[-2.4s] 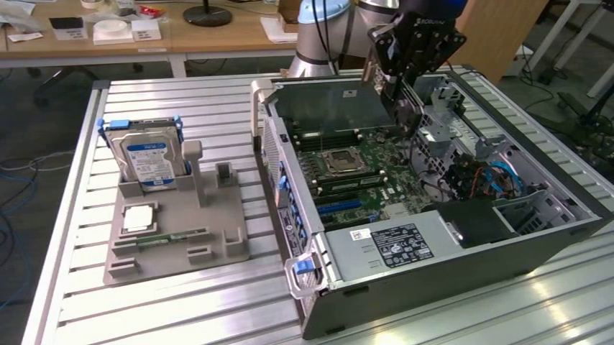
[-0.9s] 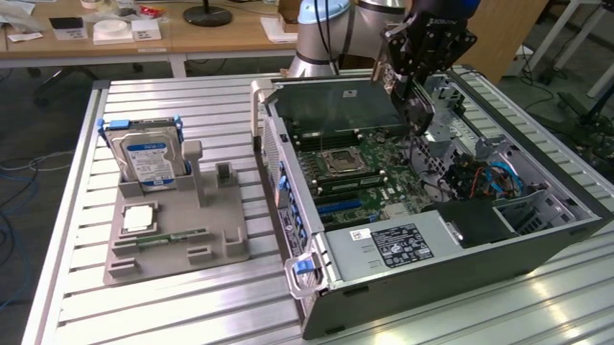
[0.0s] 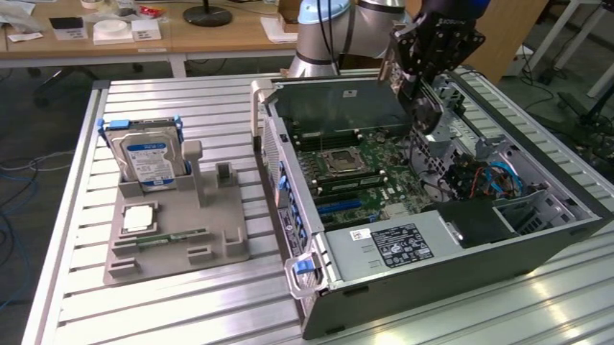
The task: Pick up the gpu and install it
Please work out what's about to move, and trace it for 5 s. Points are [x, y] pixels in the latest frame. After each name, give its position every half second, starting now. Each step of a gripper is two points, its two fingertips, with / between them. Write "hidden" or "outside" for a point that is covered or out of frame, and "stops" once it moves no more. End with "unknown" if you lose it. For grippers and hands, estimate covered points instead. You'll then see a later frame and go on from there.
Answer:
graphics card: [413, 94] [417, 94] [421, 93] [425, 93] [428, 93] [430, 93] stops
gripper: [419, 91]/[409, 92] [423, 91]/[413, 91] [428, 90]/[419, 91] [433, 90]/[423, 90] [436, 89]/[426, 90] [436, 89]/[427, 90] [437, 89]/[427, 90] [440, 89]/[430, 90] stops

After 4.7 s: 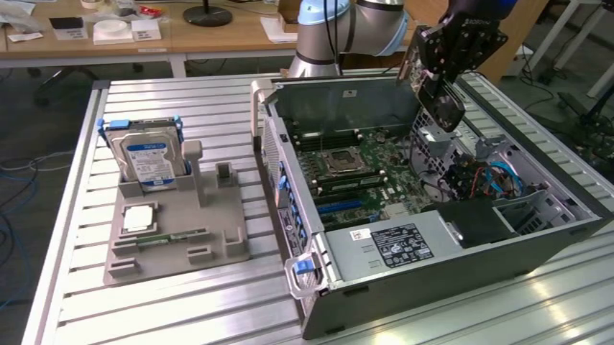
graphics card: [433, 92] [437, 92] [441, 91] [447, 90] stops
gripper: [441, 89]/[431, 90] [444, 89]/[434, 89] [449, 88]/[439, 89] [454, 88]/[445, 89] stops

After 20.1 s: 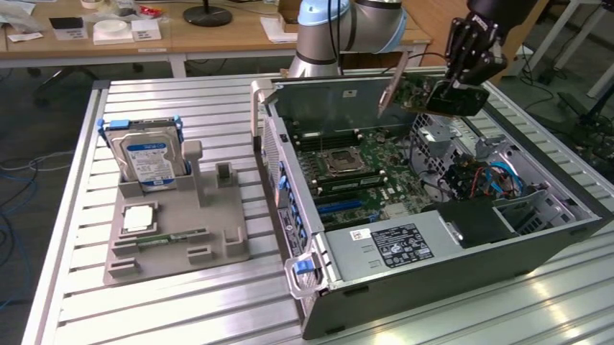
graphics card: [436, 94] [436, 95] [436, 96] [436, 97] [437, 97] [437, 98] [437, 99] [437, 100] [435, 102] [433, 104] [431, 106]

